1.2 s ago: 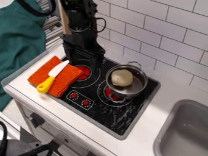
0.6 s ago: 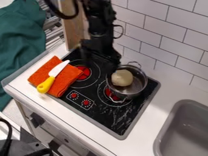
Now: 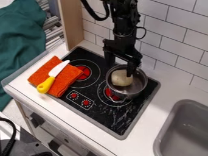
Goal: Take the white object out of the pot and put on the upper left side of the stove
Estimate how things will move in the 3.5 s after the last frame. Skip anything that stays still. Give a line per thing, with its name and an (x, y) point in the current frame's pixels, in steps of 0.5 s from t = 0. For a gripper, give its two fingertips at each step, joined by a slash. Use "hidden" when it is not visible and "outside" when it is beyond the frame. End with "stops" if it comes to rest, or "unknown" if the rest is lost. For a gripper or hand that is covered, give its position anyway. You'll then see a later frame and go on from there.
off-white potato: (122, 78) (122, 78) (128, 82) (124, 69) (120, 57) (109, 52) (92, 51) (79, 51)
black robot gripper: (109, 68)/(129, 77) (111, 73)/(131, 82) (117, 84)/(137, 91) (114, 72)/(134, 79) (111, 59)/(130, 68) (100, 54)/(119, 62) (84, 54)/(102, 60) (72, 54)/(89, 59)

